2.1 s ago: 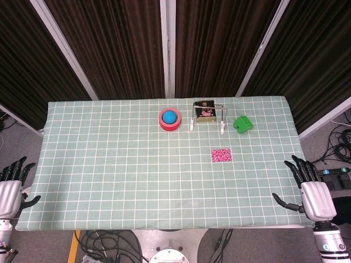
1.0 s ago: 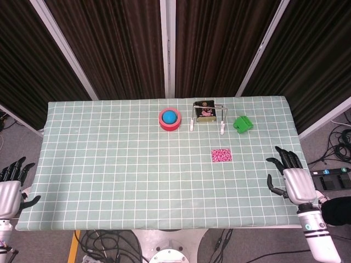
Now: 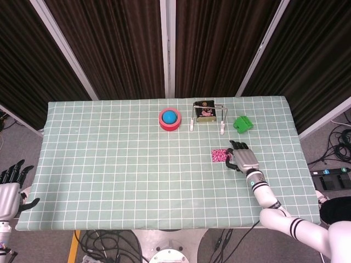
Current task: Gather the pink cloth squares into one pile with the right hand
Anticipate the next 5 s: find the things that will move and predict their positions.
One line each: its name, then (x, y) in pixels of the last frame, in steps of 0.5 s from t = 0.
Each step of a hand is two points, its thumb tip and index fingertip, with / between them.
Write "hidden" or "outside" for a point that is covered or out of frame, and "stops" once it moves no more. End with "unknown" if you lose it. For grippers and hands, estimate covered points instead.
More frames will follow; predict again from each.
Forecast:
pink patterned cloth square: (222, 156) (216, 155) (211, 156) (211, 156) (204, 158) (195, 160) (187, 162) stops
pink patterned cloth square: hidden hidden (222, 156) (222, 156) (222, 156) (218, 156) (212, 156) (210, 158) (210, 163) (210, 164) (210, 167)
right robot hand: (229, 156)/(227, 153) (218, 156)/(217, 153) (200, 159)/(198, 156) (217, 157)/(215, 153) (215, 158)/(213, 155) (210, 157)/(209, 154) (211, 154)/(210, 150) (211, 157)/(209, 153) (215, 166)/(212, 161) (213, 161)/(210, 157) (208, 165)/(206, 160)

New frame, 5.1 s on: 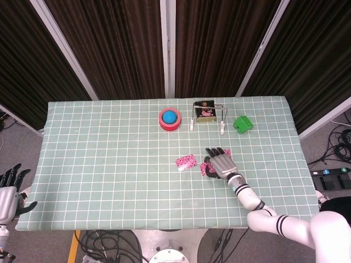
pink patterned cloth square: (222, 156) (222, 156) (222, 156) (222, 156) (222, 156) (222, 154) (203, 157) (187, 160) stops
right robot hand: (207, 166)/(205, 162) (213, 166)/(214, 153) (218, 164)/(219, 146) (220, 163)/(219, 147) (221, 162)/(221, 148) (221, 160)/(222, 148) (204, 163)/(202, 150) (187, 166)/(185, 153) (184, 167)/(182, 154) (186, 167)/(182, 154) (187, 168)/(181, 153)

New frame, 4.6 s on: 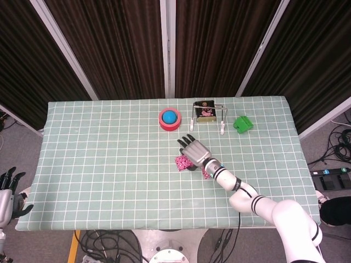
pink patterned cloth square: (212, 170) (212, 170) (212, 170) (212, 170) (212, 170) (212, 170) (212, 169) (204, 165) (189, 162) (185, 162) (185, 162)
right robot hand: (187, 167)/(182, 153) (187, 169)/(180, 153) (200, 171)/(195, 155) (208, 175)/(204, 159) (211, 178)/(208, 162) (213, 177)/(209, 162) (214, 175)/(210, 161) (206, 171)/(202, 158) (190, 169)/(187, 155) (186, 168)/(184, 155) (187, 169)/(184, 154)

